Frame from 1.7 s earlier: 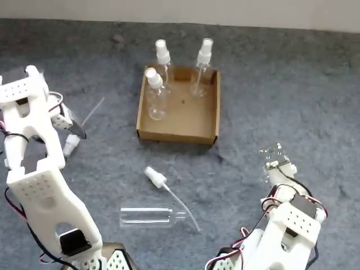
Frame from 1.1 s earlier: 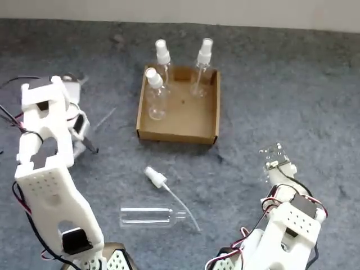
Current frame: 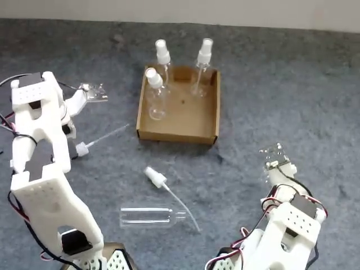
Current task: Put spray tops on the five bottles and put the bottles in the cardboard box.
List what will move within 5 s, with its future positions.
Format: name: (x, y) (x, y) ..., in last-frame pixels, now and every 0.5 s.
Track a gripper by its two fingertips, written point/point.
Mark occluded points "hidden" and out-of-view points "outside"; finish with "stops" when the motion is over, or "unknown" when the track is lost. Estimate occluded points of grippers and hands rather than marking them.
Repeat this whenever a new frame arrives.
white spray top with tube: (97, 141) (99, 141) (100, 141) (99, 139) (84, 141) (62, 145) (55, 148) (71, 151) (98, 152) (105, 152) (105, 152)
left gripper: (73, 145)/(70, 157) (91, 140)/(65, 161) (104, 147)/(81, 161) (102, 152)/(82, 161) (77, 152)/(58, 163) (43, 153)/(27, 167) (30, 154)/(16, 169) (48, 156)/(35, 170) (76, 135)/(51, 149) (84, 134)/(57, 146) (91, 138)/(68, 155)

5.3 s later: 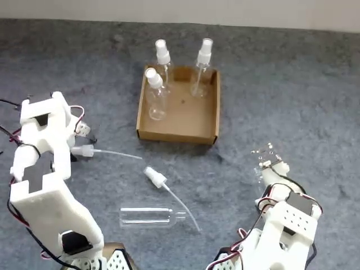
white spray top with tube: (105, 152) (98, 163) (94, 167) (94, 167) (92, 168) hidden hidden (102, 179) (100, 176) (96, 169) hidden
clear uncapped bottle: (267, 188) (276, 188) hidden hidden hidden hidden hidden hidden hidden hidden hidden
left gripper: (96, 141)/(76, 160) (87, 132)/(72, 139) (98, 129)/(74, 137) (101, 141)/(74, 152) (93, 149)/(75, 156) (107, 150)/(95, 150) (119, 158)/(107, 156) (122, 167)/(109, 163) (119, 162)/(106, 158) (109, 154)/(98, 151) (105, 170)/(94, 168)
right gripper: (261, 198)/(277, 190) (269, 197)/(286, 191) (279, 198)/(297, 194) (281, 198)/(298, 195) (278, 197)/(296, 193) (278, 197)/(296, 193) (277, 194)/(295, 190) (276, 189)/(294, 187) (277, 188)/(295, 186) (280, 183)/(298, 182) (285, 168)/(303, 167)

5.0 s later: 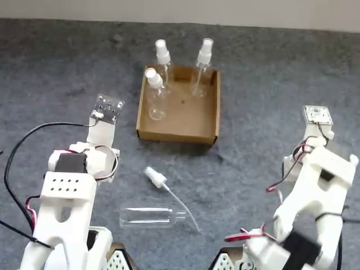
white spray top with tube: hidden hidden hidden hidden (135, 97) (216, 100) (206, 93) stops
clear uncapped bottle: hidden hidden hidden hidden (171, 152) (172, 153) (178, 150) hidden hidden (271, 170) (271, 170)
left gripper: (105, 170)/(94, 168) (105, 170)/(94, 168) (103, 149)/(90, 148) (98, 95)/(80, 100) (103, 62)/(83, 71) (121, 77)/(104, 85) (106, 98)/(92, 105) (111, 100)/(94, 105) (111, 99)/(94, 103) (112, 109)/(96, 114) (107, 116)/(91, 120)
right gripper: (285, 168)/(303, 167) (274, 167)/(292, 164) (246, 164)/(265, 159) (195, 159)/(213, 149) (161, 157)/(179, 144) (162, 160)/(180, 146) (187, 154)/(205, 143) (260, 149)/(279, 146) (255, 150)/(278, 147) (200, 121)/(226, 117) (185, 115)/(210, 111)

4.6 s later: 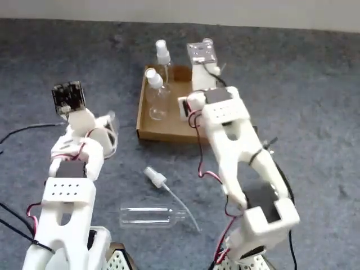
white spray top with tube: (205, 93) (205, 93) (205, 93) hidden hidden hidden (225, 45) (221, 61) (223, 110) (235, 139) (250, 146)
clear bottle with spray top: (201, 69) (201, 69) (201, 69) (191, 64) (178, 58) (170, 65) (169, 68) (172, 71) stops
clear bottle with spray top: (165, 68) (165, 68) (165, 68) (164, 68) (163, 69) (148, 79) (156, 84) (159, 86) stops
left gripper: (112, 112)/(97, 116) (105, 117)/(89, 121) (98, 121)/(81, 126) (96, 122)/(80, 127) (96, 122)/(80, 127) (96, 122)/(80, 127) (96, 122)/(80, 127) (96, 122)/(80, 127) (97, 122)/(80, 127) (105, 102)/(90, 106) (120, 68)/(105, 72)
right gripper: (187, 115)/(213, 111) (184, 115)/(209, 111) (182, 115)/(206, 111) (182, 115)/(202, 111) (183, 114)/(197, 111) (191, 109)/(204, 108) (204, 83)/(217, 85) (213, 91)/(226, 90) (220, 137)/(233, 135) (226, 165)/(241, 162) (231, 172)/(249, 170)

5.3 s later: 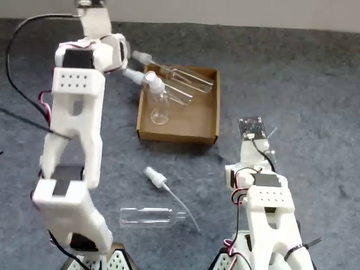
clear bottle with spray top: (159, 87) (160, 87) (164, 89) (170, 92) stops
left gripper: (128, 48)/(114, 52) (120, 63)/(107, 69) (129, 71)/(116, 75) (145, 68)/(131, 70) (154, 66)/(139, 66) (118, 37)/(96, 38) (153, 102)/(121, 97) (181, 118)/(143, 110) (177, 111)/(144, 105) (171, 100)/(145, 95) (159, 86)/(138, 82)

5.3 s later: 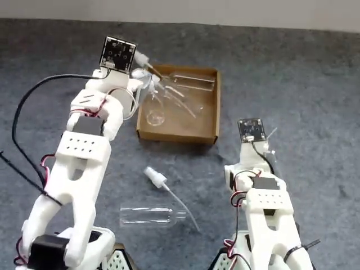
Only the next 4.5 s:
clear bottle with spray top: (170, 93) (171, 94) (171, 94) (171, 94) (171, 94) (173, 94) (176, 99) (177, 101) stops
clear bottle with spray top: (152, 98) (152, 98) (153, 98) (153, 98) (153, 98) (152, 88) (145, 73) (151, 75) (155, 77) (155, 77)
left gripper: (150, 79)/(128, 76) (138, 106)/(114, 104) (126, 133)/(99, 132) (154, 129)/(120, 125) (176, 109)/(142, 105) (170, 98)/(144, 94) (149, 89)/(131, 86) (130, 103)/(111, 101) (117, 121)/(97, 120) (116, 127)/(97, 127)
right gripper: (233, 177)/(253, 174) (233, 177)/(253, 174) (233, 177)/(253, 174) (232, 178)/(252, 175) (232, 178)/(251, 175) (232, 178)/(251, 175) (232, 178)/(251, 175) (232, 178)/(251, 175) (229, 171)/(249, 167) (184, 123)/(203, 116)

